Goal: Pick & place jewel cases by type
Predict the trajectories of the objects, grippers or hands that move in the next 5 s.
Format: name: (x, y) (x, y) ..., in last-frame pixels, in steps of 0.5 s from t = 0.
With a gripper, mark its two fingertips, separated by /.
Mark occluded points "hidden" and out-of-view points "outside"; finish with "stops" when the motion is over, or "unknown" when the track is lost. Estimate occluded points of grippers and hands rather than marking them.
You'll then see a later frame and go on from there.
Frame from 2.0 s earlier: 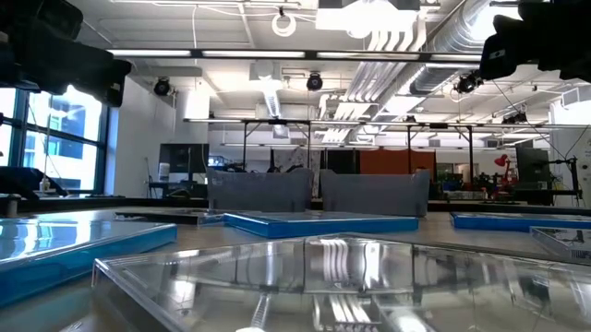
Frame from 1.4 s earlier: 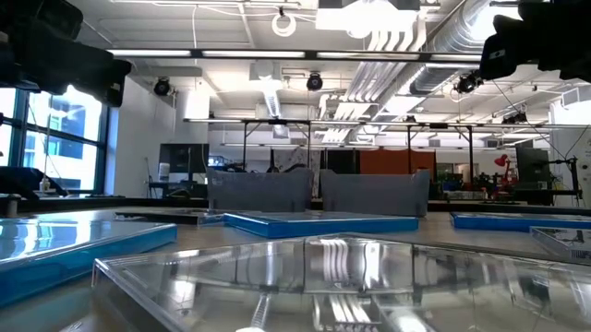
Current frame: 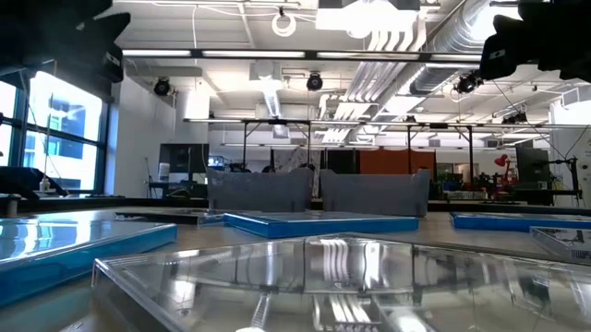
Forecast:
robot's left gripper: (131, 18)/(114, 4) (145, 55)/(135, 45) (146, 44)/(138, 34) (153, 58)/(149, 51) (160, 78)/(159, 73) (160, 86)/(158, 80) (162, 95)/(161, 90) (163, 94)/(162, 89) (163, 89)/(161, 82) (165, 86)/(163, 79) (181, 55)/(179, 46)
robot's right gripper: (520, 7)/(497, 17) (519, 7)/(497, 17) (520, 7)/(497, 17) (520, 7)/(497, 17) (520, 7)/(497, 17) (520, 7)/(497, 17) (520, 7)/(497, 17) (519, 7)/(497, 17) (519, 7)/(497, 17) outside/(496, 6) outside

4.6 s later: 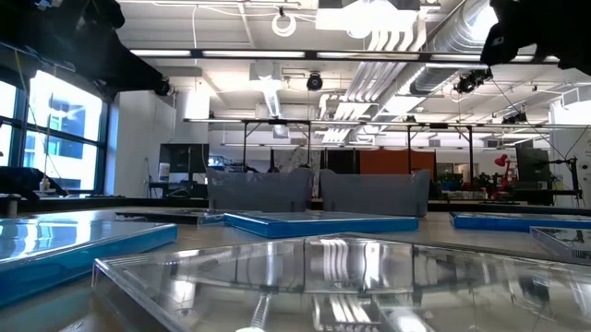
robot's left gripper: (165, 86)/(164, 79) (186, 55)/(185, 47) (199, 66)/(204, 62) (170, 125)/(177, 122) (163, 165)/(170, 160) (159, 210)/(168, 205) (169, 214)/(179, 208) (168, 215)/(178, 208) (169, 215)/(178, 209) (170, 214)/(179, 208) (173, 213)/(182, 207)
robot's right gripper: outside outside (363, 42)/(360, 47) (277, 127)/(275, 126) (258, 167)/(255, 162) (258, 195)/(255, 190) (263, 209)/(259, 202) (263, 211)/(256, 204) (251, 207)/(242, 197) (233, 196)/(226, 184) (234, 198)/(227, 186)

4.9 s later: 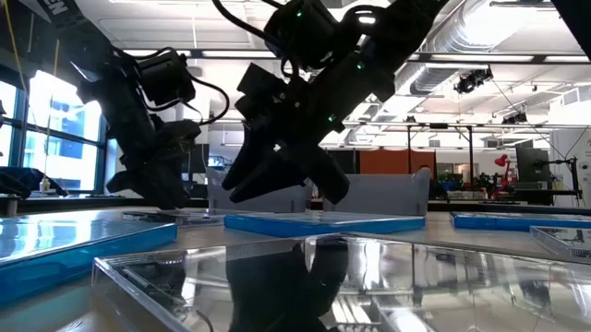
clear jewel case with black spine: (181, 219) (181, 218) (183, 218) (195, 211) (201, 207) (221, 198) (229, 192) (236, 192) (248, 192) (242, 219) (242, 219)
blue jewel case: (323, 223) (323, 223) (316, 223) (323, 225) (329, 225) (341, 224) (344, 224) (327, 223) (353, 225) (359, 225) (359, 225)
robot's left gripper: (173, 213)/(182, 207) (174, 214)/(183, 207) (181, 221)/(190, 214) (204, 202)/(212, 193) (196, 197)/(202, 189) (214, 177)/(221, 168) (221, 164)/(228, 155) (219, 163)/(226, 154) (225, 161)/(231, 152) (210, 169)/(217, 161) (186, 191)/(186, 186)
robot's right gripper: (234, 198)/(227, 186) (231, 214)/(224, 202) (231, 220)/(221, 201) (237, 226)/(226, 208) (246, 224)/(237, 206) (262, 217)/(253, 199) (269, 209)/(263, 191) (286, 199)/(286, 181) (296, 192)/(294, 174) (298, 130)/(298, 123) (292, 169)/(290, 168)

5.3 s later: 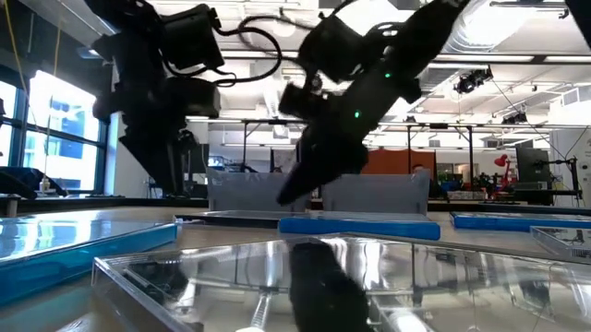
clear jewel case with black spine: (242, 219) (239, 219) (239, 219) (240, 219) (240, 219) (242, 219) (248, 208) (253, 187) (259, 156) (264, 138) (264, 153)
blue jewel case: (359, 225) (359, 225) (360, 225) (415, 227) stops
robot's left gripper: (178, 194)/(170, 193) (170, 218)/(160, 222) (173, 220)/(164, 223) (174, 220)/(164, 223) (190, 217)/(180, 221) (201, 217)/(191, 220) (211, 206)/(204, 209) (215, 178)/(210, 183) (229, 141)/(226, 146) (236, 137)/(235, 142) (246, 159)/(245, 165)
robot's right gripper: (280, 206)/(280, 203) (266, 203)/(269, 199) (301, 204)/(302, 201) (361, 223)/(356, 218) (321, 221)/(319, 214) (306, 228)/(307, 223) (303, 211)/(305, 204) (298, 183)/(301, 175) (298, 149)/(301, 142) (288, 129)/(294, 124) (280, 138)/(284, 134)

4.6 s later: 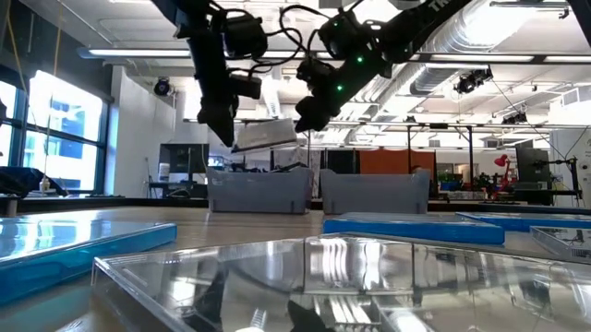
clear jewel case with black spine: (265, 136) (264, 158) (263, 180) (263, 189) (263, 189) (263, 189) (263, 189) (263, 189) hidden (263, 189) (263, 189)
clear jewel case: (356, 288) (356, 288) (356, 288) (356, 288) (356, 288) (356, 288) (345, 287) (334, 286) (348, 284) (339, 251) (302, 240)
robot's left gripper: (236, 140)/(235, 145) (250, 161)/(250, 167) (246, 139)/(245, 145) (239, 88)/(233, 81) (247, 102)/(241, 81) (260, 202)/(262, 184) (270, 247)/(279, 228) (261, 254)/(270, 230) (275, 259)/(284, 230) (301, 221)/(307, 205) (266, 216)/(269, 208)
robot's right gripper: (288, 129)/(294, 124) (280, 145)/(284, 141) (289, 126)/(293, 118) (331, 63)/(327, 68) (417, 23)/(366, 45) outside/(568, 182) outside/(504, 250) (534, 298)/(437, 233) (447, 271)/(382, 218) (382, 228)/(348, 186) (362, 236)/(337, 202)

